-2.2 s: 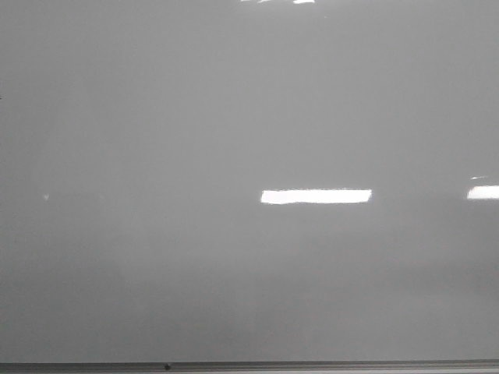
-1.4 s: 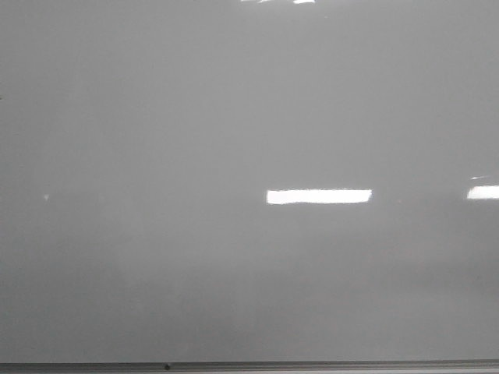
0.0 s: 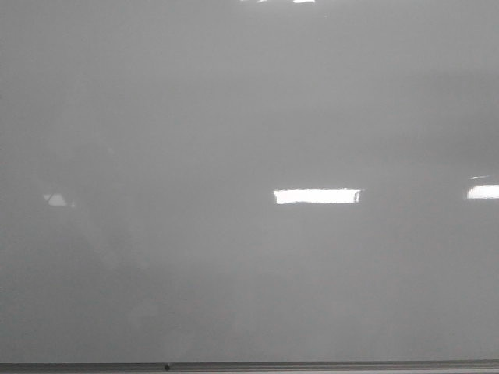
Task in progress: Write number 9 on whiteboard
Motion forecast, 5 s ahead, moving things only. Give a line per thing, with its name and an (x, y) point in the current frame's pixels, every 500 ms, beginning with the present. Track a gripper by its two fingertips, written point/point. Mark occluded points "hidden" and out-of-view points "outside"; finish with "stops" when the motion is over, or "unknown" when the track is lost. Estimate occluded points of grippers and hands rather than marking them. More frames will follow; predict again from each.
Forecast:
black marker with red attachment: hidden hidden hidden hidden hidden (105, 115) (122, 117) (151, 120) (193, 103) (239, 81) (285, 59)
robot's left gripper: outside outside outside outside outside (64, 215)/(72, 217) (167, 221)/(163, 232) (183, 244)/(175, 258) (185, 239)/(177, 256) (89, 118)/(83, 128) outside
robot's right gripper: outside outside outside outside outside outside outside (138, 21)/(200, 44) (144, 69)/(165, 72) (328, 71)/(341, 70) (293, 39)/(309, 40)

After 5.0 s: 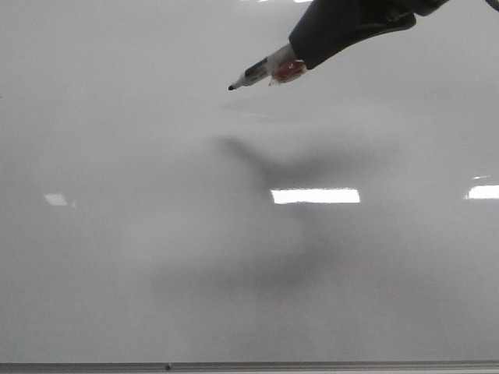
black marker with red attachment: (285, 58) (246, 108) (253, 167) (203, 150) (112, 96) (29, 94) (12, 92) (27, 67) (4, 45) hidden hidden
robot's left gripper: outside outside outside outside outside (55, 187)/(35, 244) (46, 198)/(38, 217) (42, 188)/(38, 202) outside outside outside
robot's right gripper: (293, 39)/(309, 40) (219, 116)/(233, 116) (258, 71)/(272, 72) (240, 202)/(254, 197) (60, 32)/(77, 22) outside/(5, 43) outside/(10, 36) outside outside outside outside

